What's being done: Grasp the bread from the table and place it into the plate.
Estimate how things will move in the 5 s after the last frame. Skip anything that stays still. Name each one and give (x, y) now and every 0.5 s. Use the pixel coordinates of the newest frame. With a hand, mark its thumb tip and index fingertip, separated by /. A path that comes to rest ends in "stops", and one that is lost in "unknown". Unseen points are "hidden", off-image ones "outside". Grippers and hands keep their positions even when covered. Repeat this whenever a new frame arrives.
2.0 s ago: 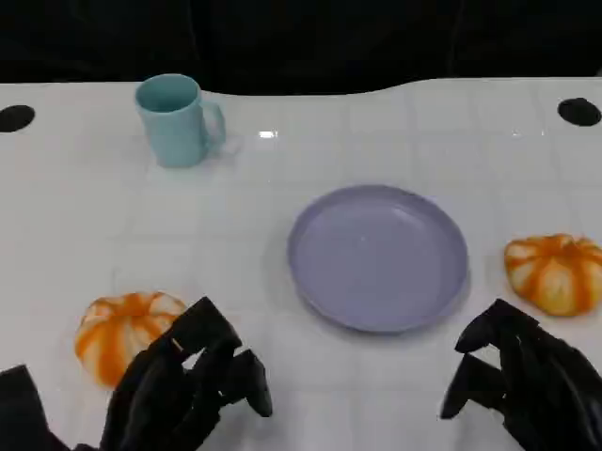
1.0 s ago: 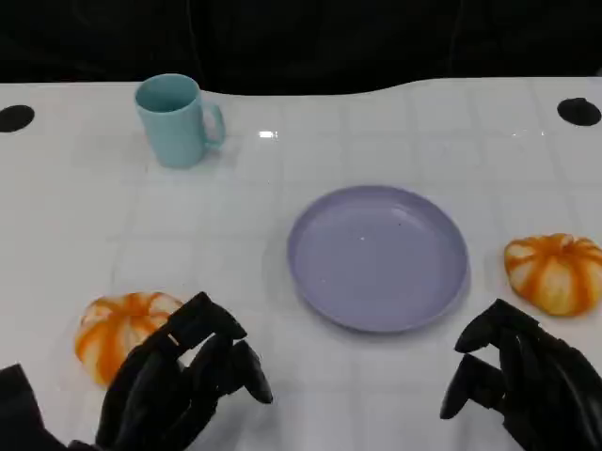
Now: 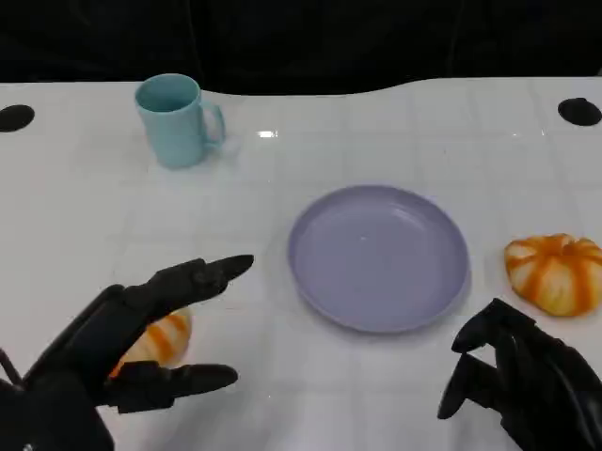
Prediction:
orange-striped bread bun: (133, 339) (133, 339) (133, 339) (133, 339) (133, 339) (137, 337) (144, 332) (155, 323) (182, 293) (209, 266) (239, 246)
left robot hand: (235, 376)/(252, 259) (186, 375)/(222, 245) (146, 385)/(197, 268) (133, 380)/(183, 279) (130, 373)/(175, 288) (133, 367)/(173, 293) (138, 364)/(172, 297) (146, 355)/(176, 294) (172, 325)/(200, 266) (198, 297)/(225, 240) (227, 277)/(254, 219)

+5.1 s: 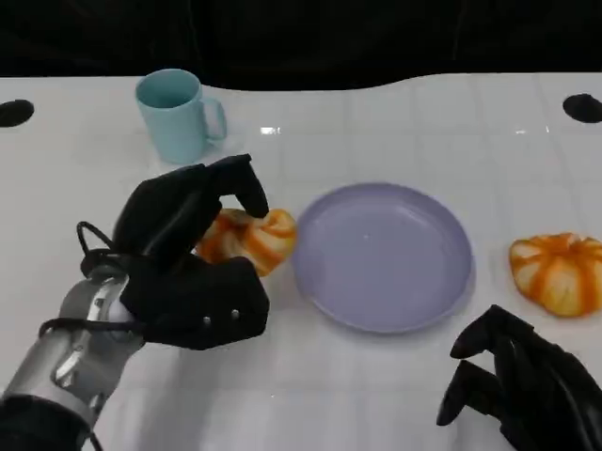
orange-striped bread bun: (245, 242) (286, 218) (294, 215) (302, 213) (347, 220) (380, 230) (373, 232) (362, 242) (355, 254) stops
left robot hand: (232, 272)/(260, 214) (274, 250)/(303, 191) (282, 247)/(312, 188) (290, 245)/(321, 185) (335, 252)/(368, 195) (367, 261)/(403, 206) (362, 265)/(406, 201) (358, 264)/(405, 180) (360, 262)/(397, 162) (365, 259)/(383, 153) (353, 266)/(373, 161)

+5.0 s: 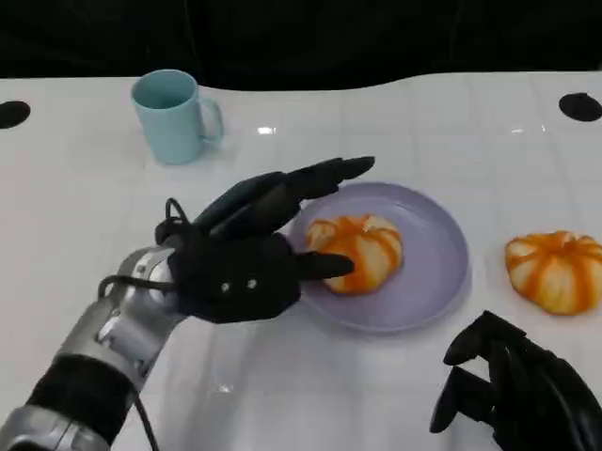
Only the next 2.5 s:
left robot hand: (353, 266)/(373, 161) (335, 268)/(357, 179) (311, 270)/(336, 213) (301, 312)/(289, 264) (281, 357)/(258, 306) (274, 391)/(246, 336)

